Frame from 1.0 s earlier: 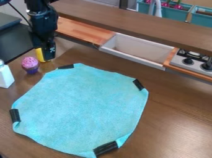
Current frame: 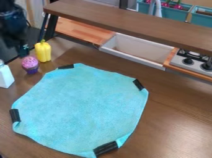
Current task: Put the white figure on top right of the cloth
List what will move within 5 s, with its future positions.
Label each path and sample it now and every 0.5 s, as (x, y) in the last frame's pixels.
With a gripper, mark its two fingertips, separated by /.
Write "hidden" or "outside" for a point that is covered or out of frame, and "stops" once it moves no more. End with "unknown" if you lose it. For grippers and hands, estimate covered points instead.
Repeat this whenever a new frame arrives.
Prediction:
white salt shaker: (4, 75) (4, 75) (4, 75) (5, 75) (6, 76) (7, 76) (34, 73) (68, 71) (98, 73) (113, 75) (117, 80)
black robot gripper: (23, 57)/(11, 48) (7, 58)/(1, 48) (1, 63)/(0, 54) (4, 69)/(0, 60) (7, 71)/(1, 64) (10, 74)/(2, 68) (39, 72)/(29, 66) (73, 70)/(62, 64) (104, 73)/(92, 67) (119, 75)/(107, 70) (124, 80)/(112, 75)

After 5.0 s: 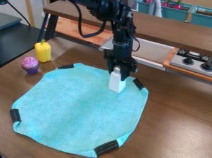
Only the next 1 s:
black robot gripper: (124, 80)/(112, 75) (124, 74)/(108, 68) (109, 55)/(92, 49)

